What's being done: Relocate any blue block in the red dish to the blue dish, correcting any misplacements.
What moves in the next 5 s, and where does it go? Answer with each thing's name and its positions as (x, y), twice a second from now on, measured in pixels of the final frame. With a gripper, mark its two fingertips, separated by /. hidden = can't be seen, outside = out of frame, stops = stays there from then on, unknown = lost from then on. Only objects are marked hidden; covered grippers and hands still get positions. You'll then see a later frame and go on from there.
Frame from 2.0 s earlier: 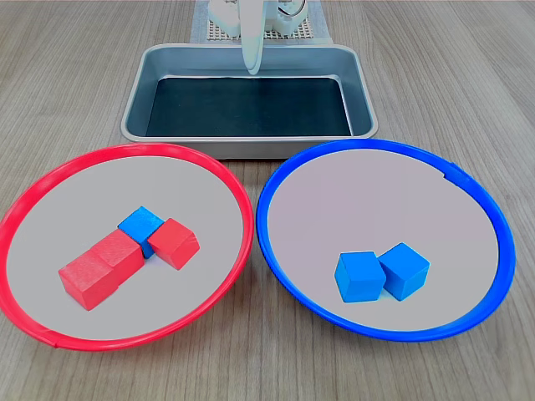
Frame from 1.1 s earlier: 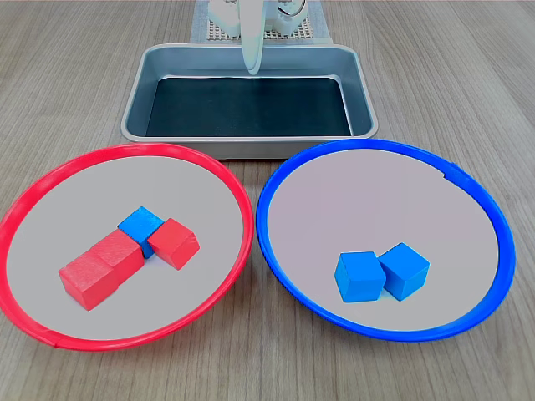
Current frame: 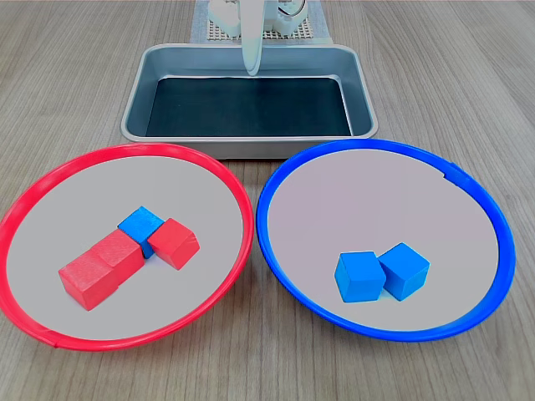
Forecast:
red block: (174, 243) (174, 243) (174, 243) (174, 243) (174, 243) (174, 243) (175, 243) (176, 242) (178, 241) (193, 221) (198, 214)
white gripper: (252, 74)/(252, 70) (193, 92)/(196, 85) (135, 111)/(141, 100) (77, 129)/(85, 115) (92, 186)/(88, 167) (105, 234)/(92, 208) (117, 255)/(100, 221) (133, 261)/(111, 223) (149, 267)/(122, 225) (167, 257)/(139, 216) (168, 252)/(143, 213)

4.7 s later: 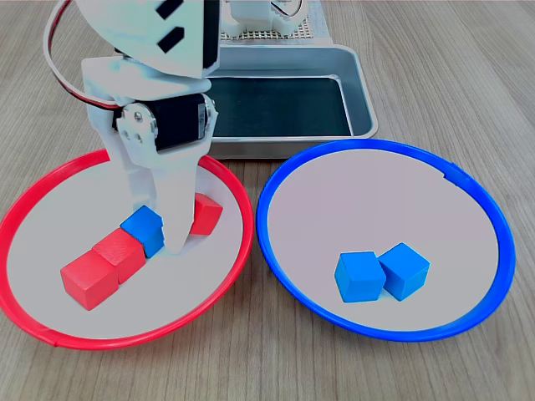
blue block: (145, 231) (143, 227) (141, 224) (142, 221) (163, 176) (284, 107) (338, 142) (350, 172) (359, 194) (367, 213) (365, 219)
red block: (199, 214) (198, 214) (197, 214) (196, 214) (188, 221) (182, 226) stops
white gripper: (174, 252)/(146, 213) (165, 252)/(141, 213) (156, 252)/(135, 213) (151, 249)/(135, 210) (168, 205)/(152, 166) (297, 132)/(267, 97) (344, 170)/(324, 134) (355, 202)/(338, 163) (365, 225)/(348, 185) (374, 243)/(357, 202) outside

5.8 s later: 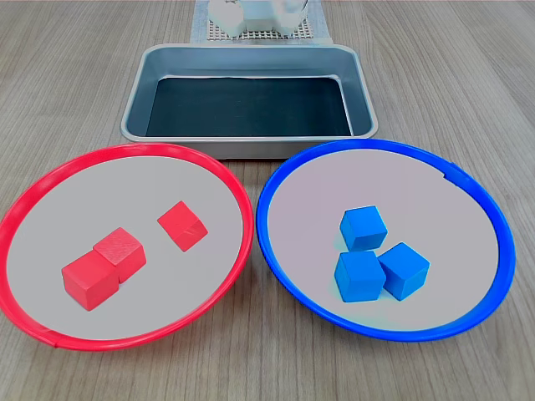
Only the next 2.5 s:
white gripper: outside outside (254, 66)/(254, 62) (254, 70)/(254, 66) (255, 75)/(255, 70) (255, 79)/(255, 74)

